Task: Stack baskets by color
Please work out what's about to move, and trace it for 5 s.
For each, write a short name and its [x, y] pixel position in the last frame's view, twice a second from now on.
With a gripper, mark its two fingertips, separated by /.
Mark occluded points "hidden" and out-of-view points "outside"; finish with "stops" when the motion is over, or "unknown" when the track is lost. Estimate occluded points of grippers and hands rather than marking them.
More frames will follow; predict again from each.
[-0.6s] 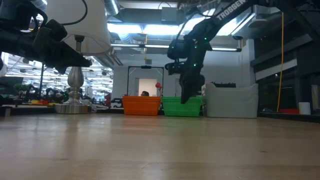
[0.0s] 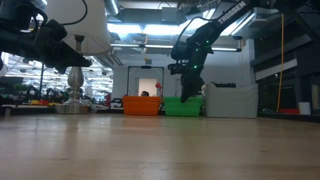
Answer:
robot's left gripper: [90, 63]/[90, 62] [90, 63]/[90, 62] [88, 53]/[87, 52] [85, 47]/[84, 46] stops
robot's right gripper: [182, 103]/[182, 102] [184, 86]/[184, 87] [192, 63]/[191, 66] [209, 42]/[207, 45] [220, 33]/[218, 36] [247, 40]/[242, 43] [265, 24]/[260, 27] [270, 43]/[264, 47] [267, 37]/[261, 40] stops

